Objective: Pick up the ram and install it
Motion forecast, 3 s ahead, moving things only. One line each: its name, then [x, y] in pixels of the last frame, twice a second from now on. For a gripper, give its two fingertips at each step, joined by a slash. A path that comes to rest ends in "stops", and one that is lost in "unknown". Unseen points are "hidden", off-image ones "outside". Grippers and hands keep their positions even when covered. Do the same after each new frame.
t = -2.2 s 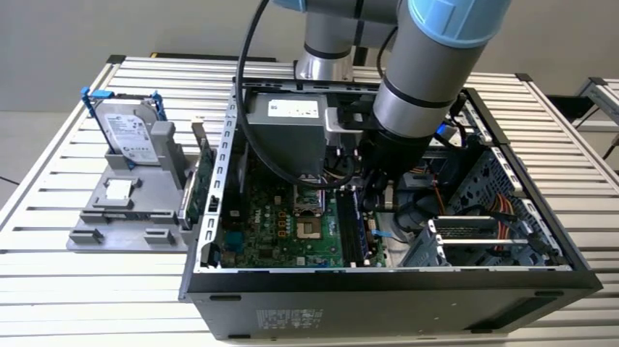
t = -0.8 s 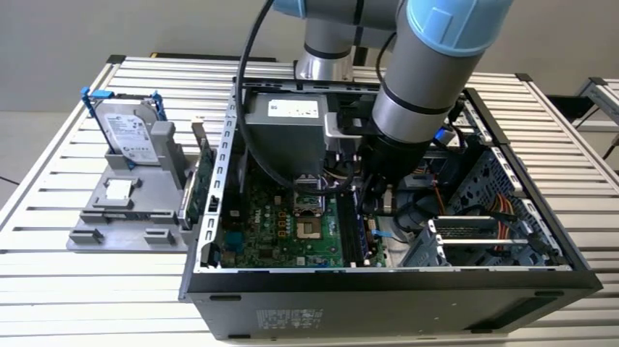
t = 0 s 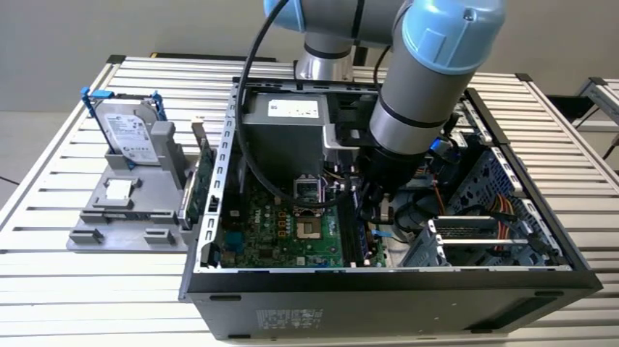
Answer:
gripper: [362, 217]/[362, 217] [361, 219]/[361, 219] [361, 219]/[361, 219] [363, 213]/[363, 213] [366, 205]/[366, 205] [368, 199]/[368, 199] [369, 197]/[369, 197]

